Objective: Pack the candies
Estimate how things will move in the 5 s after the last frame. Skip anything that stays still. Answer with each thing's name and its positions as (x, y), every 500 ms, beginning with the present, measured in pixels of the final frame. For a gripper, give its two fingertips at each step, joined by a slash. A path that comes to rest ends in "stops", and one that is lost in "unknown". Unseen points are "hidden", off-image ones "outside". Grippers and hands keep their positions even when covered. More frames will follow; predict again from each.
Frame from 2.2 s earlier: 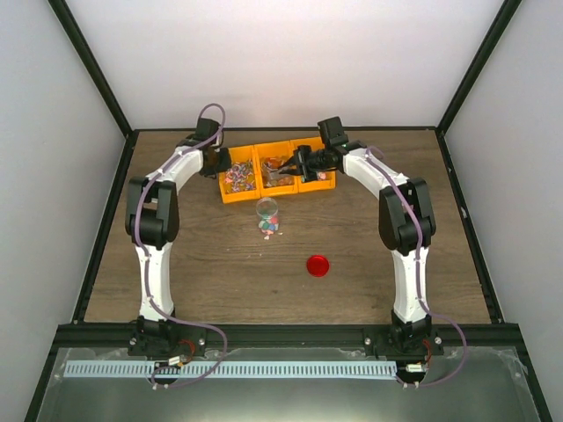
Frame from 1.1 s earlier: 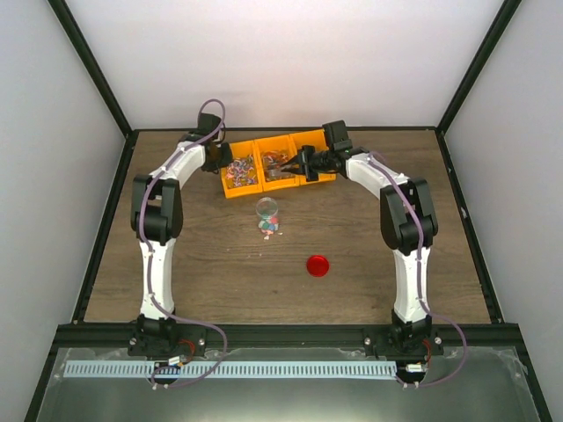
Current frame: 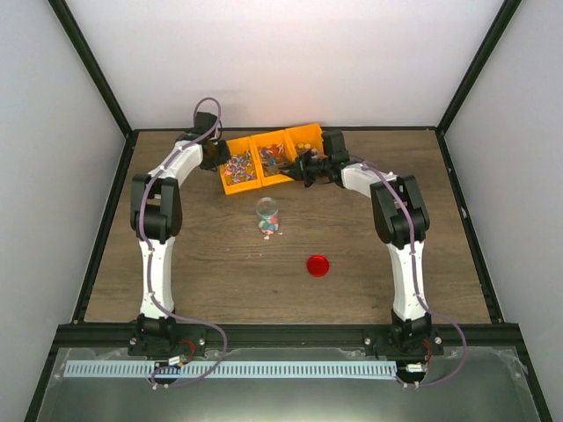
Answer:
clear plastic scoop: (275, 167) (275, 166) (275, 164) (276, 161) (274, 158) (275, 161) (280, 169) (285, 189) (290, 199) (293, 200) (292, 203)
robot's left gripper: (221, 160)/(223, 159) (218, 159)/(220, 158) (220, 159)/(221, 159) (222, 160)/(223, 159) (218, 161)/(220, 160) (217, 164)/(220, 163) (213, 173)/(222, 169) stops
robot's right gripper: (280, 169)/(281, 172) (277, 171)/(278, 174) (280, 178)/(280, 180) (283, 183)/(284, 184) (282, 179)/(282, 181) (287, 181)/(286, 183) (296, 197)/(296, 198) (304, 219)/(304, 220) (310, 229)/(311, 230) stops

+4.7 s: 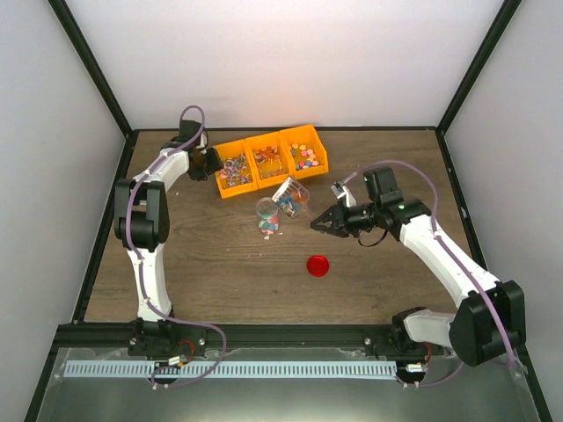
clear plastic scoop: (293, 200) (291, 207) (291, 206) (291, 205) (291, 204) (291, 204) (289, 201) (288, 199) (282, 193) (271, 166) (260, 151)
robot's left gripper: (210, 172)/(221, 165) (210, 172)/(221, 166) (210, 174)/(222, 168) (211, 174)/(223, 167) (211, 173)/(223, 167) (212, 174)/(223, 168) (211, 174)/(223, 168) (211, 175)/(223, 168) (212, 175)/(224, 168) (211, 173)/(223, 166) (206, 158)/(215, 154)
robot's right gripper: (312, 226)/(313, 227) (310, 231)/(312, 232) (310, 229)/(312, 230) (309, 223)/(311, 224) (309, 224)/(311, 225) (307, 223)/(310, 224) (305, 220)/(308, 220) (304, 216)/(307, 216) (298, 219)/(301, 219) (286, 193)/(289, 194) (259, 166)/(261, 168)

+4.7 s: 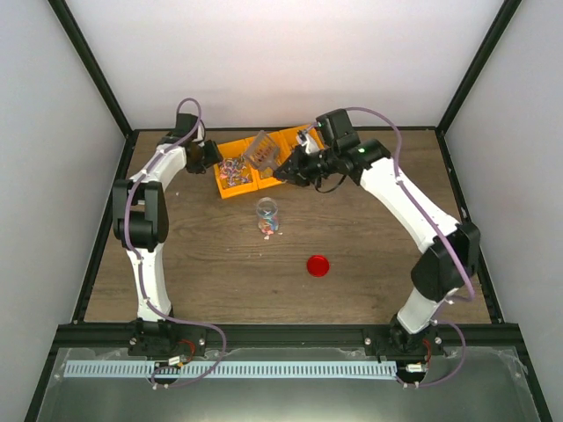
clear plastic scoop: (264, 153) (256, 150) (251, 153) (249, 173) (245, 190) (243, 191) (242, 192) (240, 192) (238, 189) (236, 186) (238, 183)
robot's left gripper: (209, 164)/(221, 157) (209, 162)/(216, 159) (215, 168)/(217, 167) (216, 172)/(218, 172) (214, 178)/(221, 176) (209, 166)/(221, 162) (211, 171)/(216, 170) stops
robot's right gripper: (274, 176)/(276, 177) (255, 158)/(256, 161) (256, 162)/(257, 165) (251, 179)/(252, 182) (250, 197)/(251, 200) (246, 194)/(247, 197) (246, 194)/(247, 196) (245, 193)/(246, 195) (239, 188)/(240, 191) stops

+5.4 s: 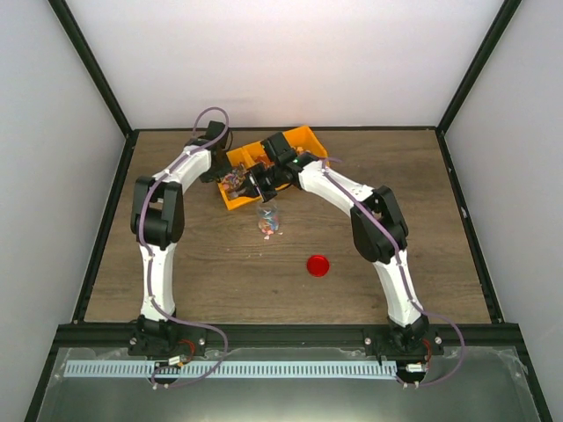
orange three-compartment candy bin: (271, 167) (270, 167) (268, 167) (267, 166) (268, 167) (266, 164) (263, 160) (261, 159) (268, 163) (268, 162) (264, 161)
clear plastic scoop: (238, 192) (234, 189) (233, 187) (231, 186) (233, 189) (231, 186) (229, 182) (230, 180) (235, 183) (232, 184) (228, 177)
clear plastic jar: (267, 216) (267, 216) (252, 224) (237, 232) stops
robot's left gripper: (213, 174)/(214, 173) (212, 174)/(214, 173) (206, 172)/(208, 171) (208, 172)/(210, 171) (210, 173)/(212, 172) (211, 172)/(212, 171) (205, 167)/(207, 166) (204, 166)/(206, 166) (211, 168)/(213, 167) (211, 168)/(213, 167) (205, 165)/(207, 164)
robot's right gripper: (239, 192)/(241, 194) (237, 190)/(238, 193) (235, 186)/(236, 188) (236, 186)/(237, 189) (239, 189)/(240, 192) (236, 188)/(238, 190) (233, 187)/(234, 189) (235, 189)/(236, 191) (239, 185)/(240, 188) (236, 183)/(237, 186) (233, 182)/(234, 184)

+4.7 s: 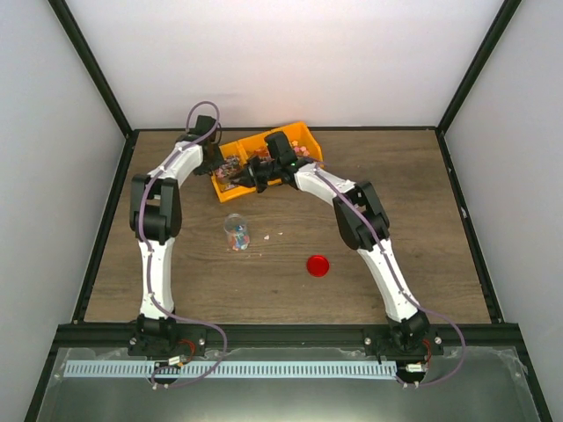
clear plastic scoop: (229, 179) (228, 176) (230, 174) (233, 174) (233, 175) (235, 175) (238, 169) (240, 162) (248, 163) (259, 168) (265, 175)
robot's left gripper: (210, 167)/(211, 166) (205, 165)/(207, 165) (206, 166)/(208, 165) (207, 171)/(214, 167) (200, 166)/(207, 162) (193, 161)/(200, 157) (194, 162)/(200, 158) (194, 164)/(200, 160) (193, 167)/(200, 163) stops
robot's right gripper: (232, 180)/(233, 183) (234, 183)/(235, 185) (237, 187)/(238, 189) (243, 191)/(243, 193) (244, 195)/(244, 197) (247, 197)/(247, 198) (253, 189)/(253, 190) (254, 182)/(254, 183) (266, 184)/(267, 185) (272, 194)/(272, 195) (281, 205)/(281, 206)

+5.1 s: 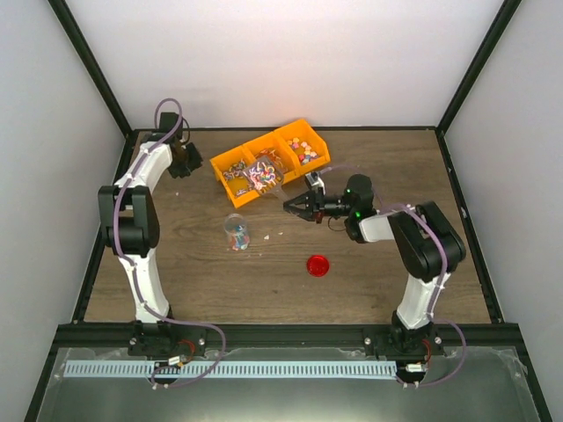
clear plastic scoop: (266, 178) (262, 203) (260, 213) (261, 216) (262, 213) (261, 212) (260, 211) (257, 212) stops
robot's left gripper: (191, 169)/(197, 165) (186, 173)/(200, 164) (182, 175)/(205, 159) stops
robot's right gripper: (284, 206)/(284, 207) (286, 230)/(286, 231) (284, 239)/(285, 240) (285, 234)/(286, 234) (287, 234)/(289, 235) (286, 232)/(288, 232) (285, 229)/(287, 229) (281, 231)/(283, 232) (279, 232)/(282, 232) stops

